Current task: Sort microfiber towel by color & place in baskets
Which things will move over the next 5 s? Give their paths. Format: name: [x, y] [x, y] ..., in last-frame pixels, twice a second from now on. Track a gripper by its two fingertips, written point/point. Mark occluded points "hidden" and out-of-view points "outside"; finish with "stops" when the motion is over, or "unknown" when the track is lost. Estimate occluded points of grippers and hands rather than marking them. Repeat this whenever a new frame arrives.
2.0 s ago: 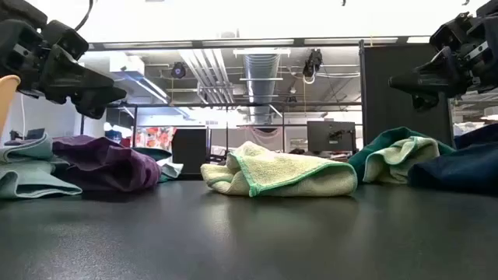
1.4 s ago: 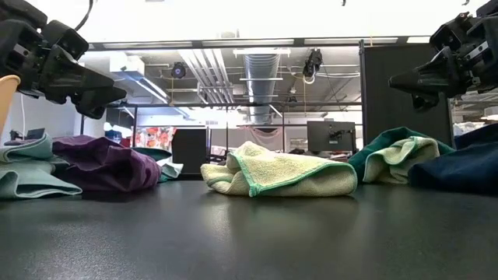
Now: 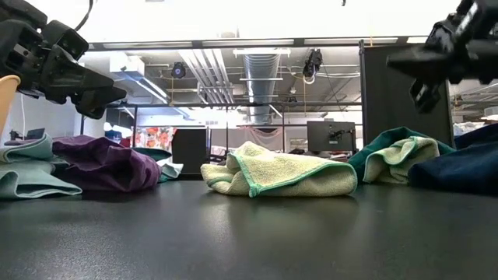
yellow towel with green trim: [280, 173] [280, 173] [280, 173] [292, 162] [338, 131] hidden hidden hidden hidden hidden hidden
right gripper: [386, 60]/[388, 65] [378, 31]/[377, 38] [285, 123]/[286, 130] [278, 148]/[285, 149] [335, 91]/[341, 93] outside outside outside outside [404, 100]/[432, 95] [408, 132]/[438, 129]

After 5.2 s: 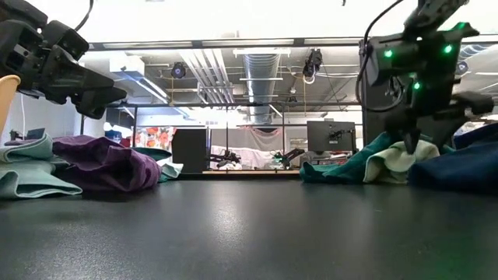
pale yellow-green towel: [402, 163] [369, 142] [344, 114] [386, 111] [371, 88] [454, 25] [488, 66] hidden hidden hidden hidden
dark green towel: [384, 161] [369, 153] [354, 147] [364, 165] [366, 169] stops
right gripper: [410, 153]/[442, 152] [378, 112]/[394, 112] [354, 59]/[359, 60] [390, 60]/[396, 60] [385, 15]/[391, 16] outside outside outside outside outside [426, 102]/[441, 100]

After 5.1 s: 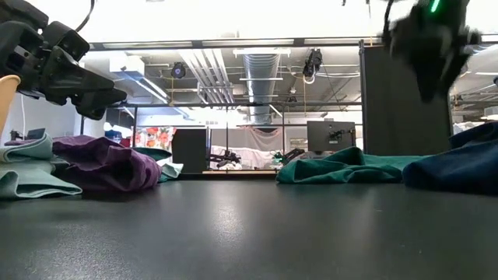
navy blue towel: [465, 163] [459, 164] [379, 165] [306, 166] [306, 166] [306, 166] [288, 153] [223, 99] [184, 67] hidden hidden
left gripper: [114, 82]/[126, 94] [115, 77]/[128, 88] [117, 60]/[130, 73] [145, 61]/[155, 74] [216, 90]/[217, 98] [286, 119]/[279, 123] [286, 176]/[300, 166] outside outside outside outside
right gripper: [426, 102]/[441, 100] [433, 162]/[445, 159] [320, 142]/[330, 149] [248, 103]/[259, 117] [285, 78]/[293, 92] [322, 53]/[326, 66] [346, 59]/[349, 70] [347, 64]/[350, 74] [348, 68]/[351, 76] stops

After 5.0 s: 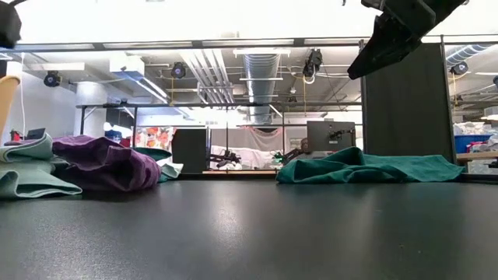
dark teal towel: [145, 163] [145, 163] [145, 163] [145, 163] [145, 167] [144, 153] [132, 69] hidden hidden hidden hidden
left gripper: outside outside outside [153, 123]/[135, 121] [139, 164]/[117, 163] [135, 173]/[129, 173] outside outside outside outside outside
right gripper: [348, 72]/[351, 78] [349, 75]/[352, 81] [352, 82]/[356, 87] [355, 89]/[359, 94] [359, 96]/[363, 99] [359, 96]/[363, 99] [359, 96]/[363, 100] [358, 95]/[362, 99] [356, 92]/[360, 98] stops

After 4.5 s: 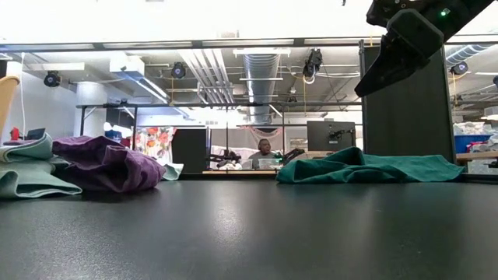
light blue towel with tag: [162, 170] [162, 170] [162, 170] [162, 170] [162, 170] [162, 170] [162, 170] [162, 170] [162, 170] [162, 170] [147, 156]
orange plastic basket: [5, 105] [7, 110] stops
left gripper: outside outside outside outside outside [84, 91]/[62, 91] [118, 116]/[94, 112] [141, 138]/[119, 135] [140, 150]/[123, 148] [135, 157]/[126, 156] [132, 126]/[127, 124]
right gripper: [355, 90]/[359, 96] [354, 90]/[359, 96] [354, 89]/[359, 96] [355, 90]/[359, 96] [356, 90]/[360, 96] [350, 61]/[349, 70] [352, 48]/[354, 55] [351, 80]/[370, 80] [370, 130]/[394, 129] [385, 162]/[411, 160] [384, 161]/[409, 164]

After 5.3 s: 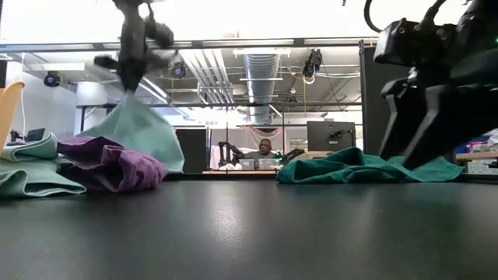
light blue towel with tag: [132, 142] [165, 145] [198, 149] [222, 154] [209, 164] [199, 173] [260, 156] [339, 134] [417, 97] [478, 51] hidden
left gripper: [132, 93]/[128, 93] [178, 87]/[173, 86] [224, 81]/[219, 80] [250, 75]/[243, 75] [194, 68]/[180, 74] [156, 59]/[149, 76] [154, 55]/[149, 75] [160, 54]/[153, 72] [165, 53]/[156, 71] [168, 51]/[156, 70] [165, 39]/[154, 57]
right gripper: [383, 159]/[407, 168] [355, 137]/[374, 147] [328, 116]/[341, 126] [292, 104]/[300, 114] [224, 131]/[230, 136] [182, 162]/[187, 165] [240, 124]/[246, 128] [322, 70]/[328, 73] [371, 37]/[377, 40] outside outside

